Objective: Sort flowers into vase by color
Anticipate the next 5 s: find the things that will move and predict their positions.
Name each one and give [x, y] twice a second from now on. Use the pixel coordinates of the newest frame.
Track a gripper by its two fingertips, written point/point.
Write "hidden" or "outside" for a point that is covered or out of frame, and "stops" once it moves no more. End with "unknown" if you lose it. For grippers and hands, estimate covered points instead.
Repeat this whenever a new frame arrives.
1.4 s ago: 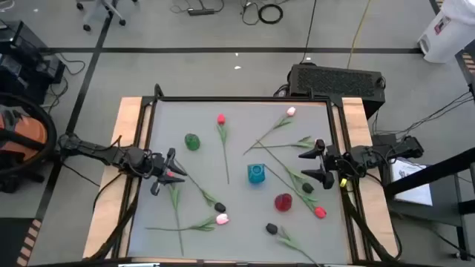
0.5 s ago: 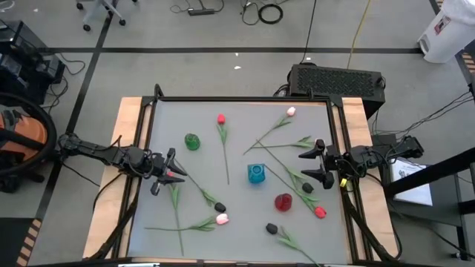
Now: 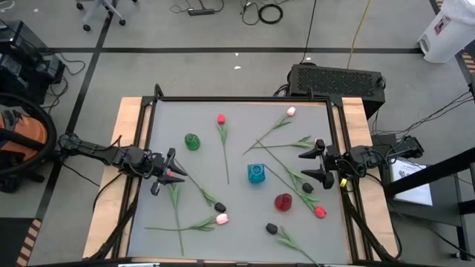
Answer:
robot's right gripper: [301, 172]/[299, 157] [301, 172]/[299, 157] [301, 172]/[299, 157] [303, 163]/[301, 153] [313, 137]/[310, 136] [310, 134]/[310, 129] [320, 119]/[325, 114] [322, 133]/[329, 125] [313, 136]/[325, 137] [297, 137]/[311, 143] [303, 134]/[317, 144]

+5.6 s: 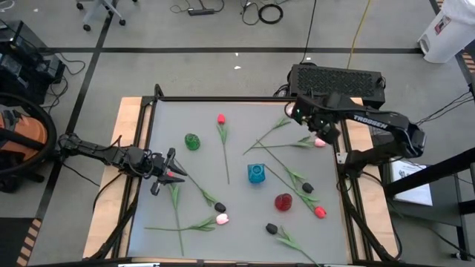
robot's right gripper: [302, 126]/[315, 135] [303, 135]/[315, 144] [300, 136]/[309, 147] [301, 138]/[310, 149] [300, 137]/[310, 147] [297, 136]/[306, 147] [297, 138]/[306, 148] [300, 143]/[305, 148] [302, 145]/[302, 146] [301, 143]/[301, 143] [301, 132]/[301, 132]

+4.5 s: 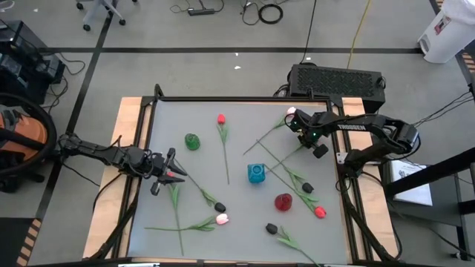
pink tulip: [301, 147] [300, 135] [300, 124] [301, 112] [307, 104] [322, 108] [344, 117] [339, 126] [331, 136] [329, 149] [319, 163]
robot's right gripper: [301, 143]/[301, 143] [301, 132]/[301, 132] [304, 116]/[304, 116] [307, 101]/[307, 101] [307, 94]/[307, 94] [320, 103]/[320, 103] [338, 120]/[338, 120] [327, 125]/[327, 125] [317, 134]/[316, 134] [326, 156]/[326, 156] [312, 167]/[312, 167]

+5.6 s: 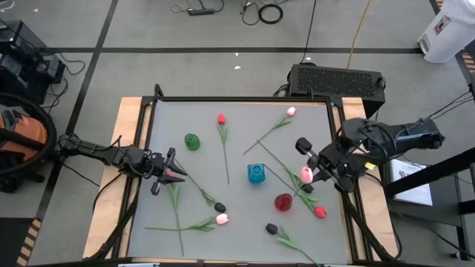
pink tulip: [301, 183] [299, 186] [297, 189] [297, 189] [297, 189] [295, 191] [295, 191] [300, 191] [306, 193] [313, 193] [315, 194]
robot's right gripper: [300, 186]/[299, 186] [293, 195]/[293, 195] [292, 194]/[292, 194] [295, 192]/[295, 192] [294, 192]/[294, 192] [293, 194]/[293, 194] [293, 196]/[292, 195] [296, 199]/[290, 193] [303, 202]/[292, 190] [316, 198]/[304, 185] [322, 202]/[309, 190]

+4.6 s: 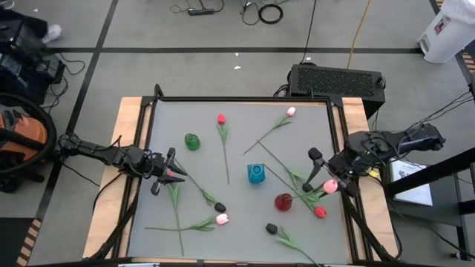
robot's right gripper: [319, 198]/[306, 185] [321, 203]/[308, 192] [319, 204]/[306, 193] [321, 200]/[309, 189] [326, 186]/[316, 172] [325, 167]/[320, 153] [327, 148]/[324, 139] [306, 145]/[307, 138] [297, 141]/[301, 136] stops

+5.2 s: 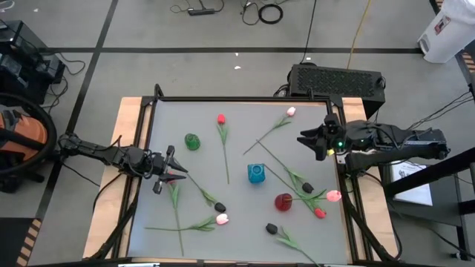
robot's right gripper: [297, 139]/[300, 134] [300, 145]/[299, 140] [312, 156]/[306, 151] [326, 193]/[315, 183] [363, 245]/[347, 236] outside/[372, 266] [364, 265]/[356, 251] [344, 264]/[341, 251] [321, 260]/[324, 249] [310, 258]/[313, 248] [302, 255]/[306, 245]

